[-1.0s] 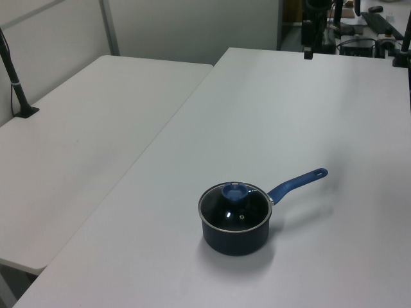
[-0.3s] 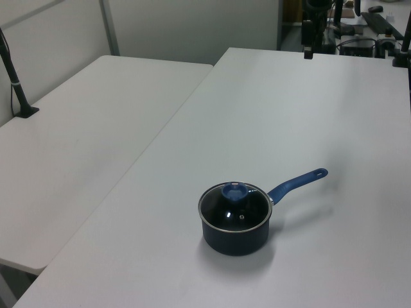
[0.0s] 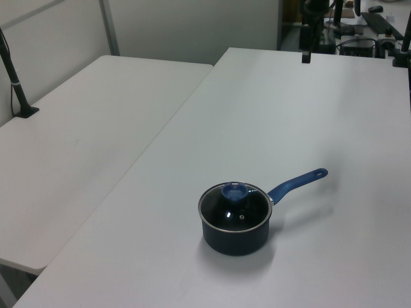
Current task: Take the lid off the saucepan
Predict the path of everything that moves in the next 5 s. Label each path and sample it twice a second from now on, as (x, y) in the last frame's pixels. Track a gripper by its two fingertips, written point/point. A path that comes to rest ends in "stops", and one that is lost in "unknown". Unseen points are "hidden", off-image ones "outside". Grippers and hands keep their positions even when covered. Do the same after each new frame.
glass lid with blue knob: (235, 206) (235, 206) (235, 206) (235, 206) (235, 206) (234, 206) (233, 207) (226, 190) (239, 134) (285, 127) (298, 141)
gripper: (314, 52)/(306, 64) (288, 83)/(286, 98) (255, 134)/(256, 153) (241, 174)/(239, 198) (239, 176)/(236, 200) (238, 184)/(236, 204) (232, 187)/(231, 203) (227, 173)/(225, 188) (240, 118)/(235, 129) (284, 113)/(280, 123) (300, 127)/(297, 137)

